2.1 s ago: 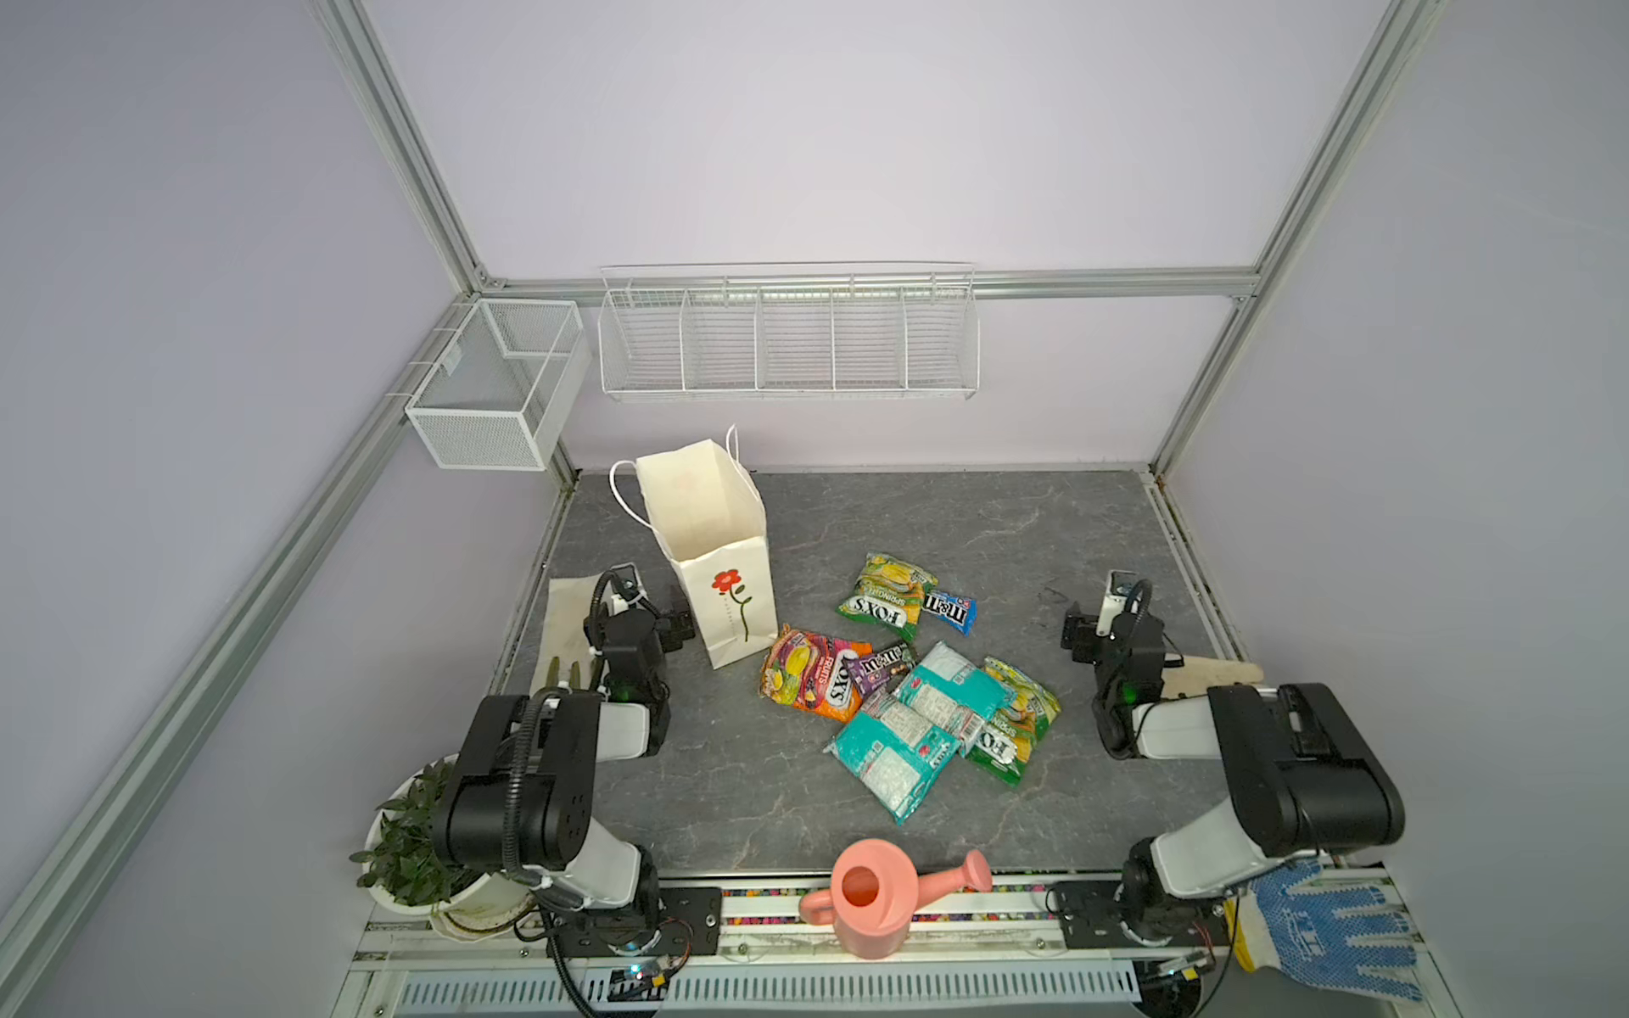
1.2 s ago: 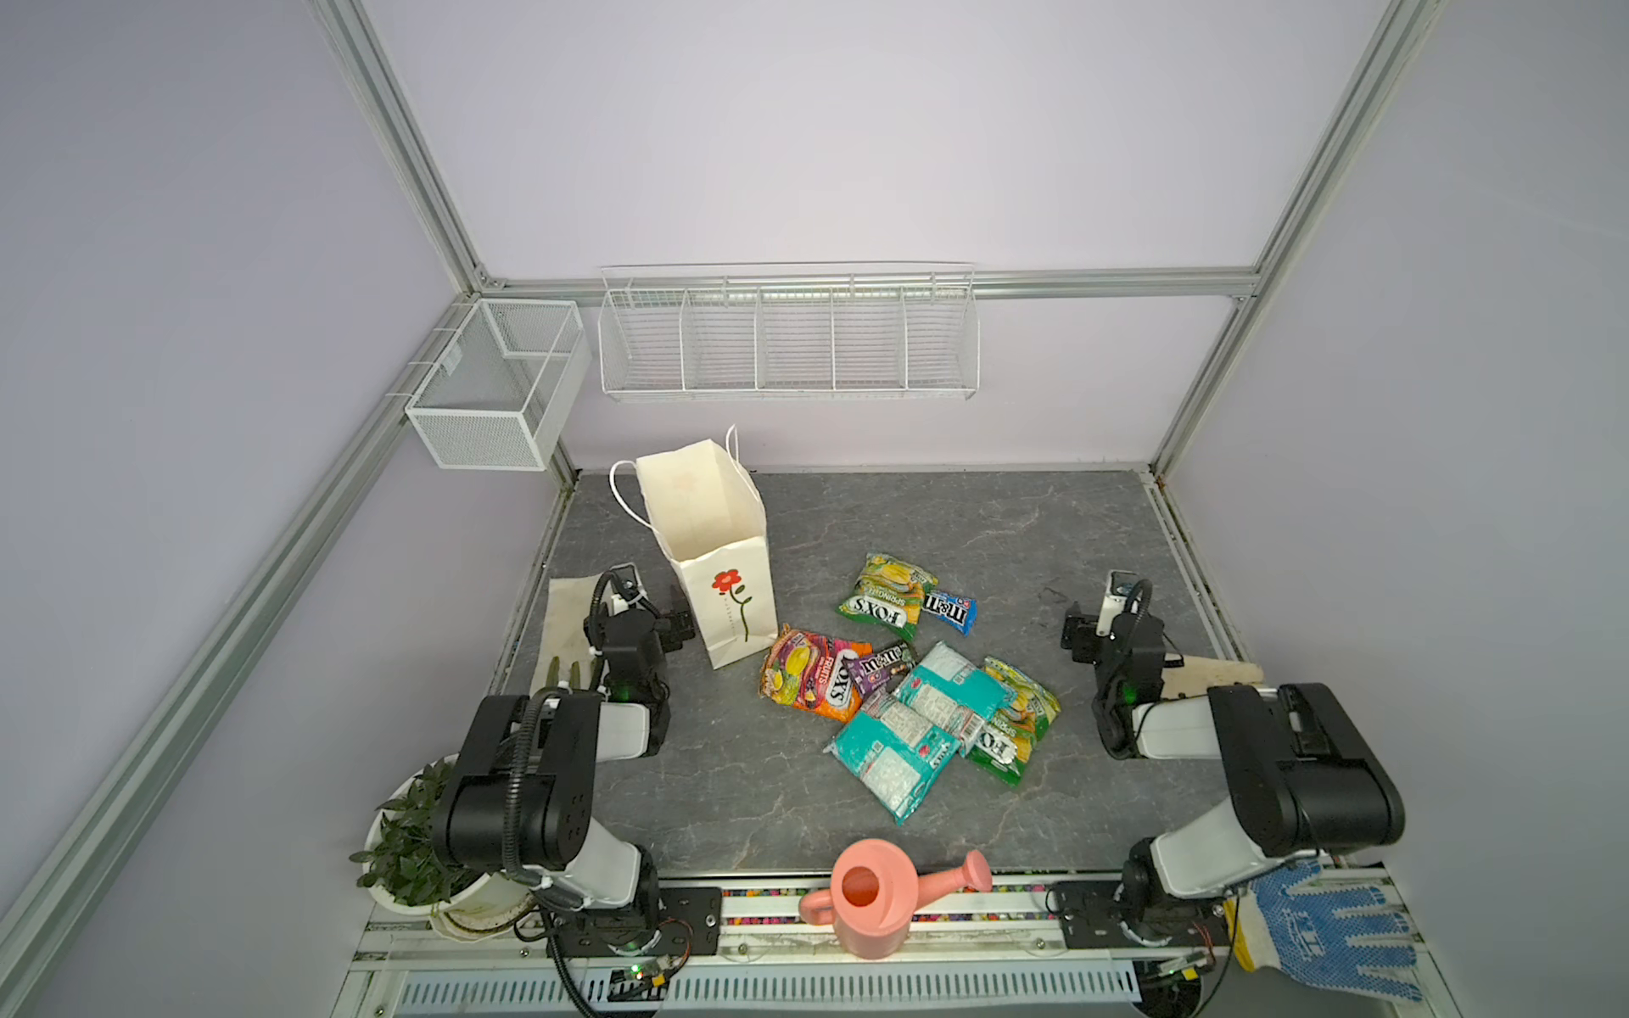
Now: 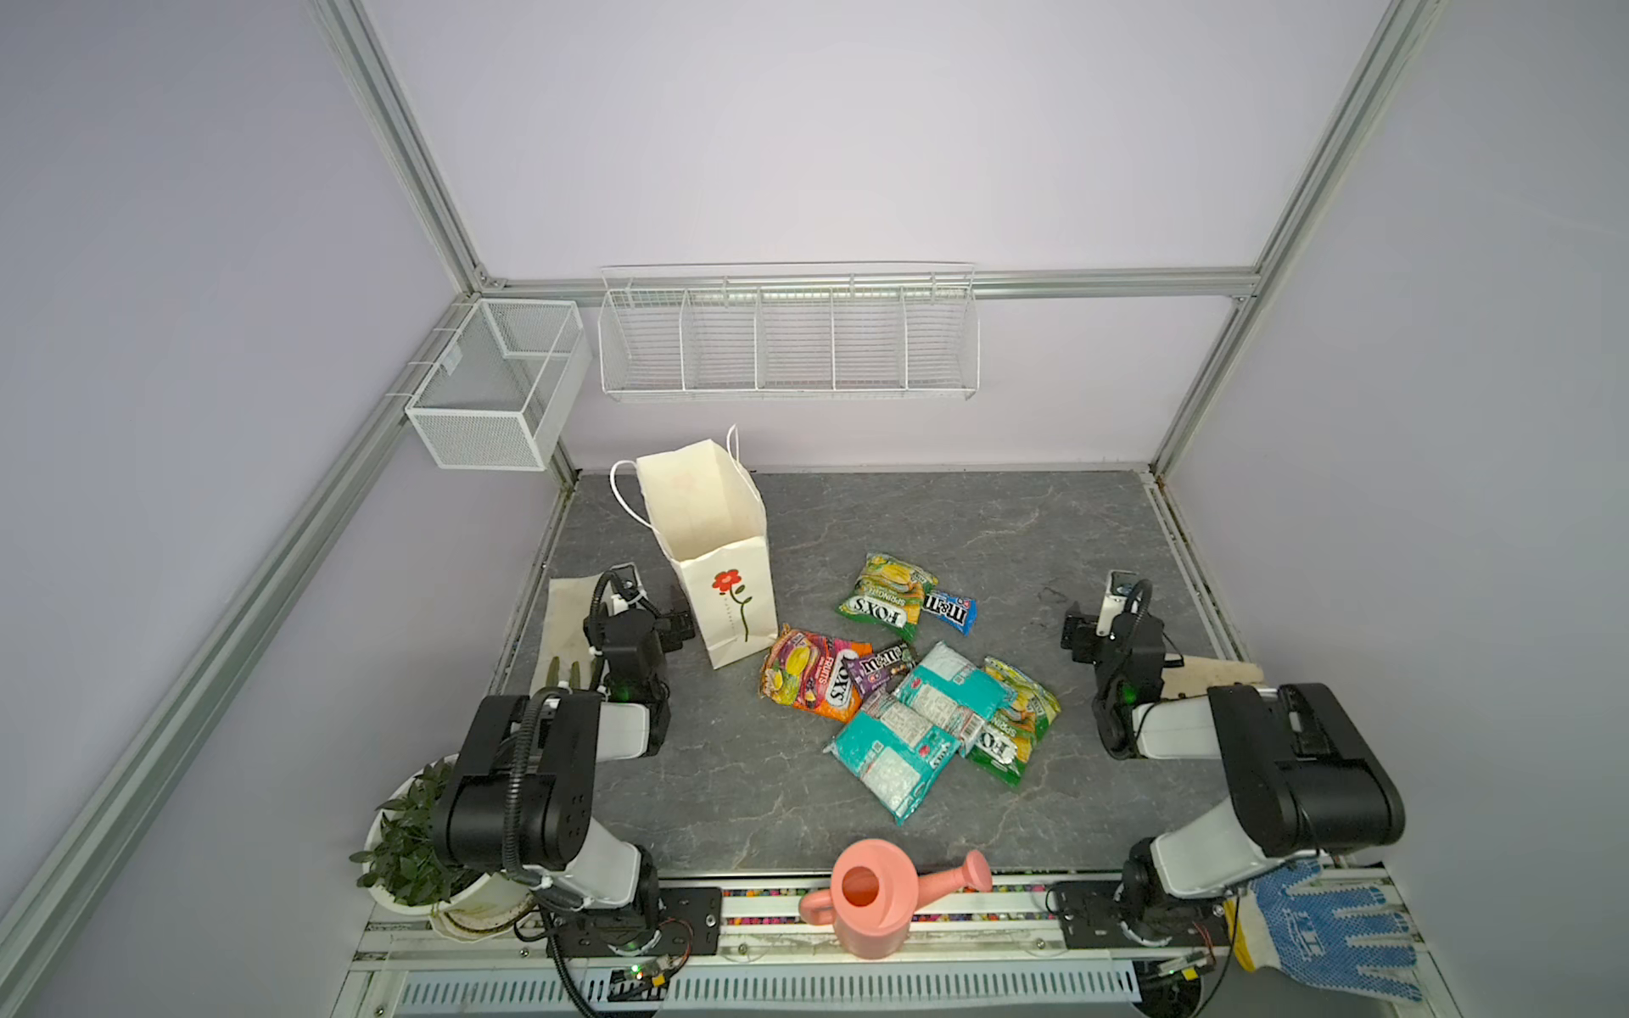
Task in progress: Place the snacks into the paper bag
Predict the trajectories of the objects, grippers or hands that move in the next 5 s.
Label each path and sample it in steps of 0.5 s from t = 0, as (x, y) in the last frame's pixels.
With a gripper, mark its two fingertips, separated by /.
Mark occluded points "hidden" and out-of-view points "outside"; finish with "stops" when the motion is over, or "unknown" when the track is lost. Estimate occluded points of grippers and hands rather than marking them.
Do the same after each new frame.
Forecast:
left gripper: (680, 606)/(695, 626) (664, 598)/(677, 618) (669, 570)/(685, 590) (674, 534)/(691, 565) (675, 519)/(695, 554) (675, 511)/(695, 546) (673, 512)/(691, 543) (671, 515)/(686, 540) (670, 518)/(681, 538) (663, 541)/(672, 557) (655, 569)/(663, 583)
right gripper: (1064, 639)/(1072, 611) (1064, 639)/(1072, 611) (1064, 639)/(1072, 611) (1060, 639)/(1067, 611) (1047, 627)/(1053, 594) (1057, 616)/(1062, 578) (1055, 628)/(1057, 589) (1050, 645)/(1049, 606) (1045, 663)/(1040, 623) (1036, 673)/(1030, 633) (1027, 681)/(1020, 641)

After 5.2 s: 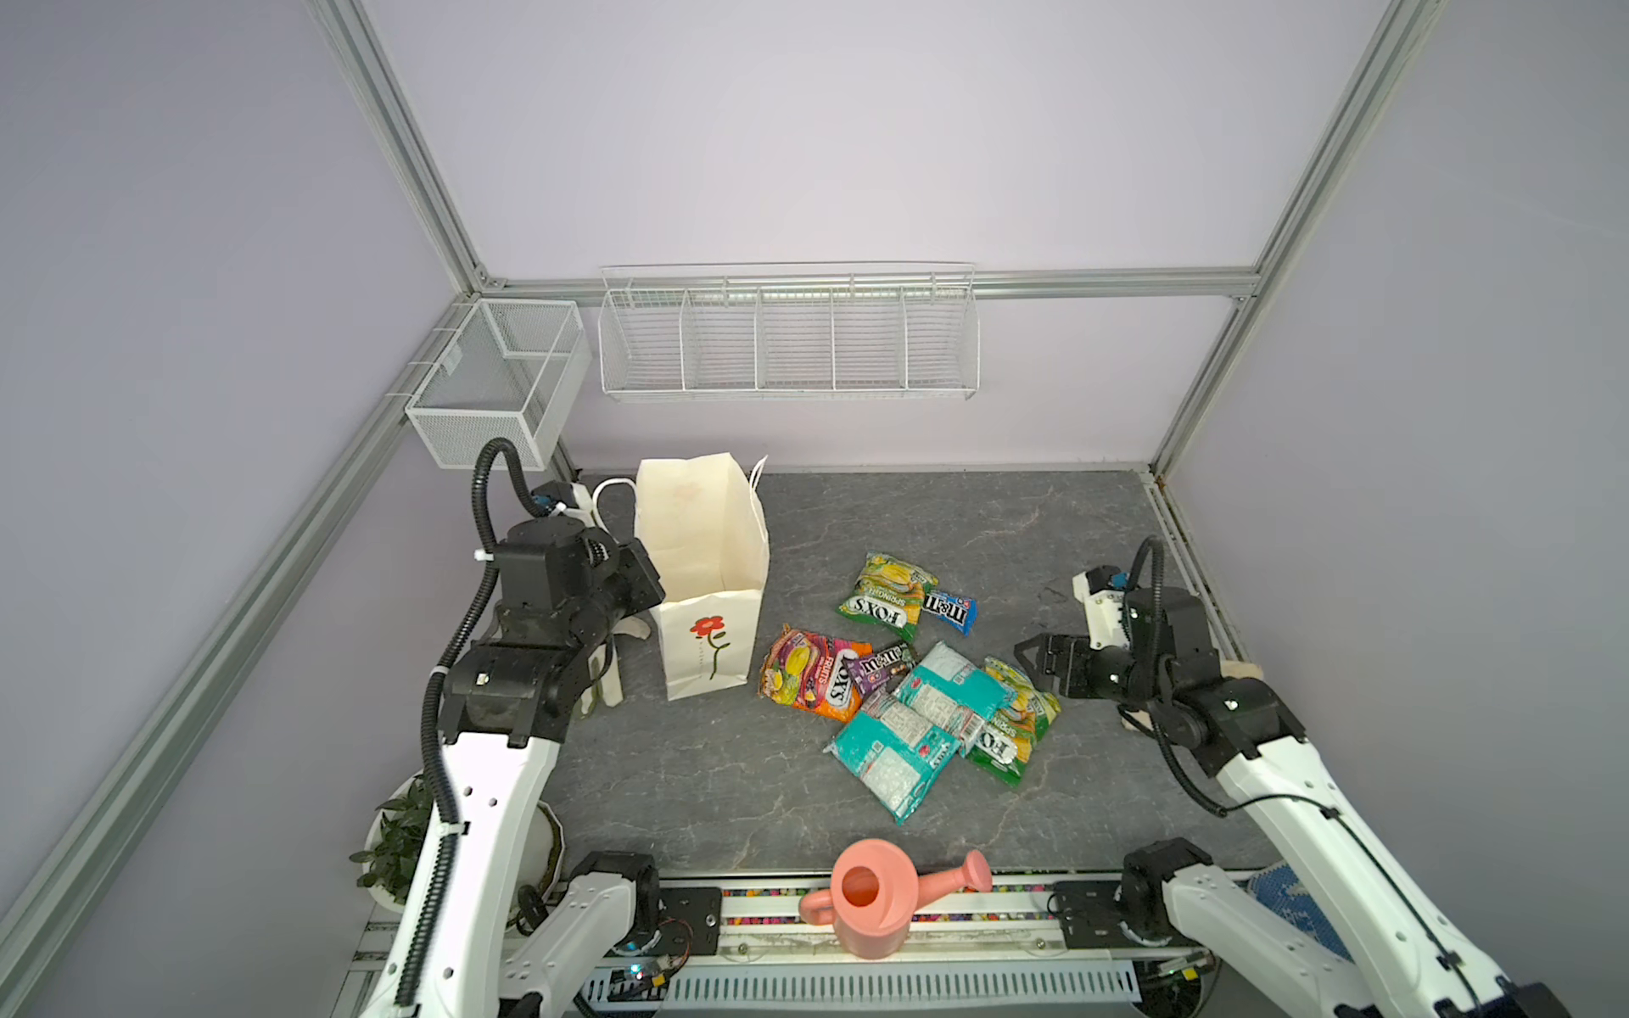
white paper bag with red flower: (703, 573) (714, 610) (720, 641) (717, 656) (712, 664) (708, 669) (701, 680) (697, 683) (705, 680) stops
left gripper: (652, 580)/(659, 593) (653, 625)/(660, 636) (652, 664)/(659, 674) (653, 673)/(661, 684) (651, 684)/(658, 694) (645, 695)/(652, 706) (638, 706)/(645, 716) (638, 710)/(646, 720) (647, 707)/(655, 717) stops
right gripper: (1023, 685)/(1016, 644) (1013, 718)/(1007, 681) (1005, 743)/(1000, 713) (1004, 745)/(1000, 714) (997, 737)/(995, 707) (986, 723)/(986, 693) (980, 718)/(980, 687) (975, 720)/(977, 690) (972, 720)/(975, 690) stops

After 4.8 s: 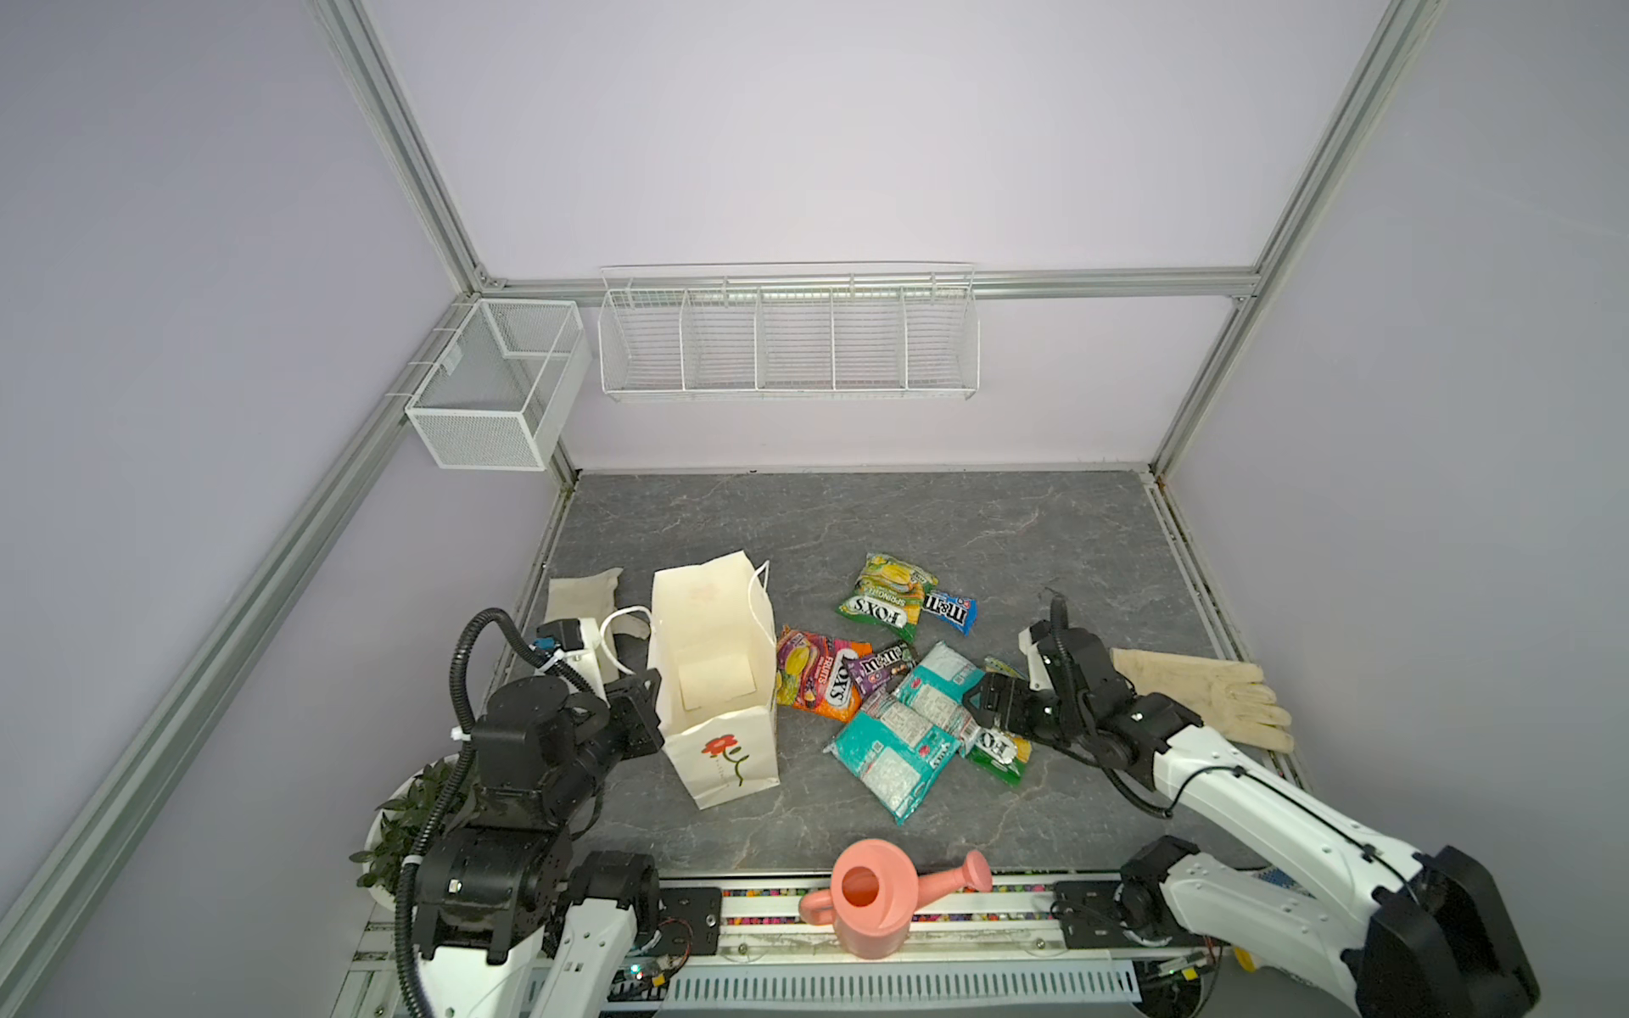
teal snack packet: (952, 692) (951, 692) (948, 691) (948, 690) (949, 690) (957, 690) (980, 677) (967, 659) (927, 633) (869, 643) (825, 665)
right gripper: (965, 715)/(967, 687) (964, 711)/(969, 683) (967, 704)/(972, 682) (969, 699)/(974, 686) (975, 697)/(977, 690) (980, 692)/(980, 685) (985, 667)/(985, 659) (973, 650)/(973, 642) (936, 630)/(936, 622) (884, 641)/(884, 633) (843, 660)/(843, 653)

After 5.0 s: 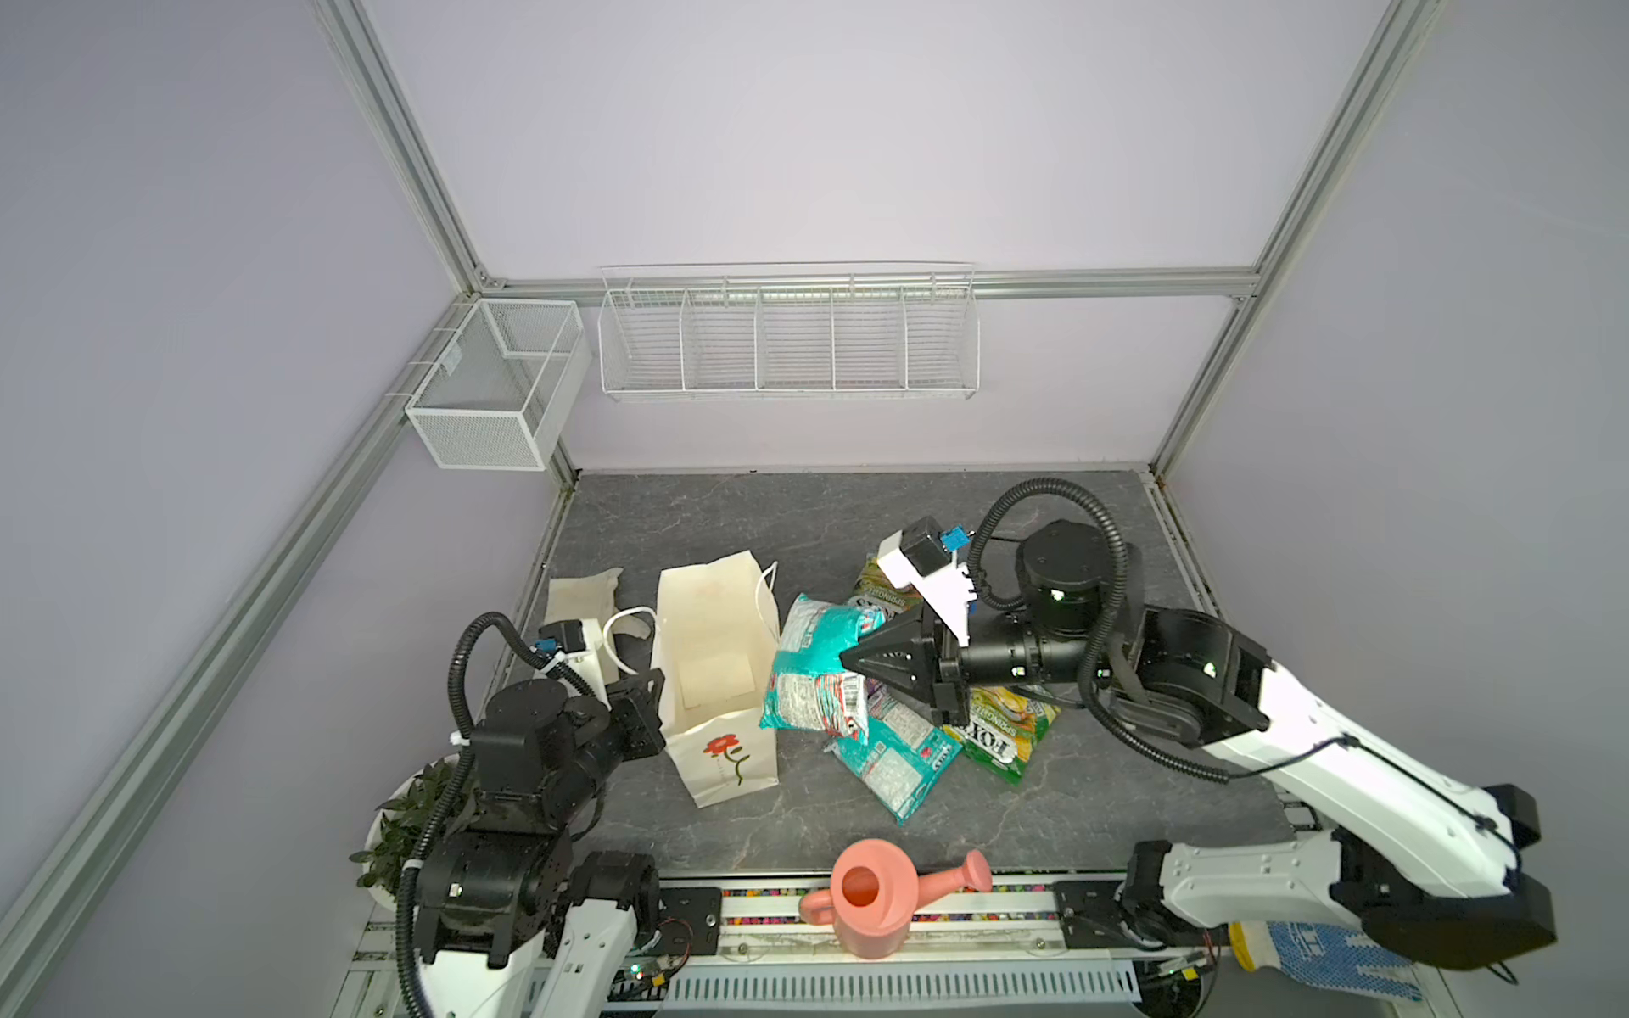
teal snack packet: (822, 667) (764, 640) (755, 609) (774, 609) (774, 619) (773, 625) (770, 633) (764, 645) (708, 715) stops
right gripper: (840, 662)/(840, 654) (777, 626)/(777, 618) (756, 597)/(756, 589) (775, 601)/(775, 594) (780, 612)/(780, 604) (776, 616)/(776, 608) (773, 621)/(773, 608) (769, 632)/(769, 606) (765, 638)/(767, 608) (791, 649)/(795, 616) (882, 662)/(879, 624)

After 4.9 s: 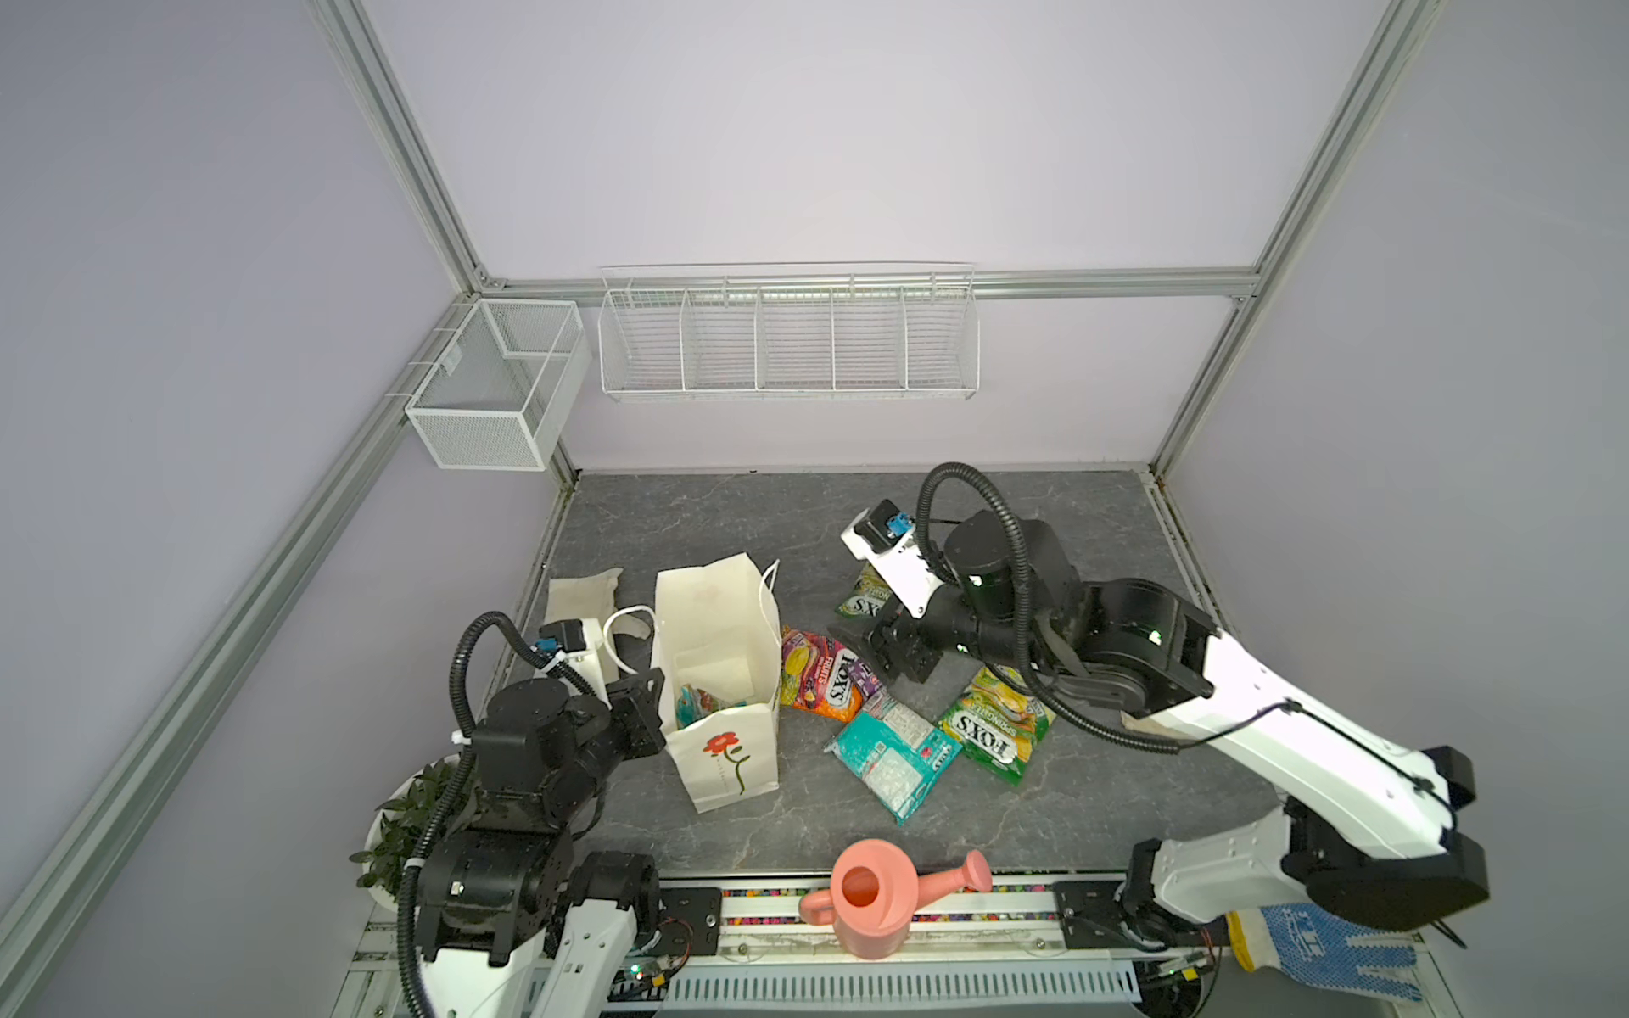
right gripper: (865, 662)/(868, 624) (922, 669)/(907, 631) (945, 704)/(931, 669) (938, 733)/(926, 700) (933, 744)/(926, 714) (928, 746)/(926, 718) stops

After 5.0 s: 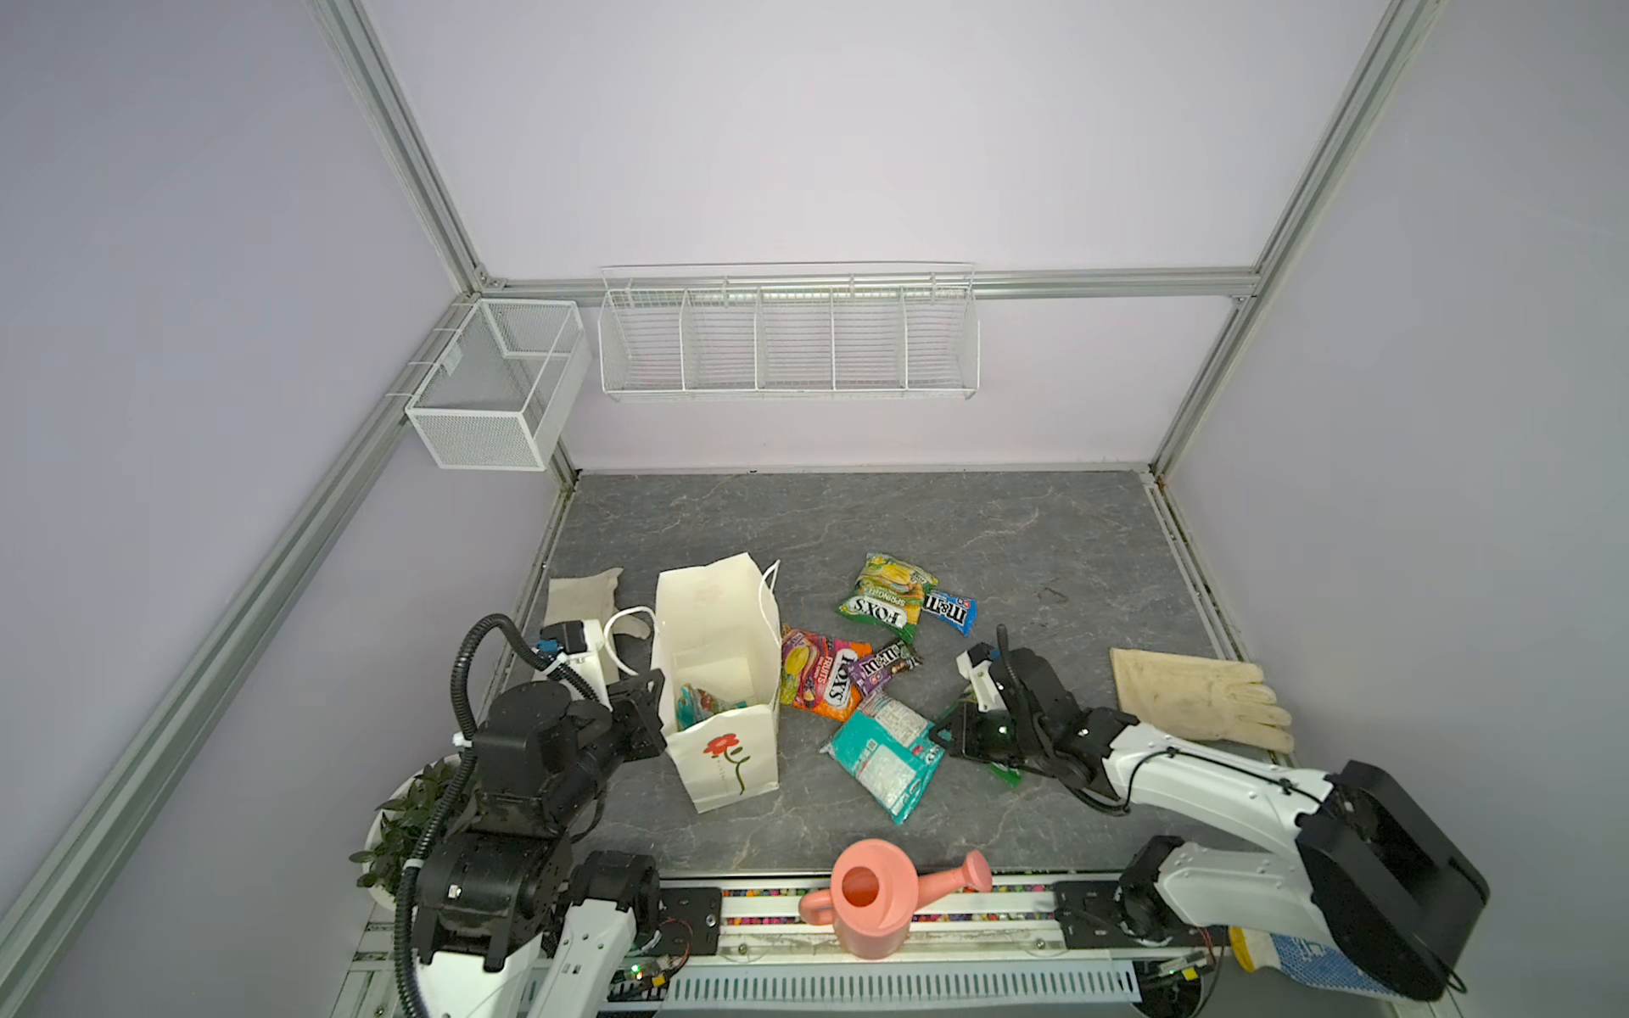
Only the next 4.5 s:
teal snack packet: (888, 756) (891, 749) (898, 737) (914, 720) (916, 695) (904, 671) (885, 651) (859, 641) (833, 646) (815, 659)
right gripper: (929, 738)/(929, 730) (927, 729)/(927, 721) (922, 712)/(922, 705) (919, 697)/(919, 689) (917, 674)/(917, 666) (906, 647)/(906, 639) (887, 623)/(887, 615) (862, 615)/(862, 607) (836, 618)/(836, 611) (819, 633)/(819, 625)

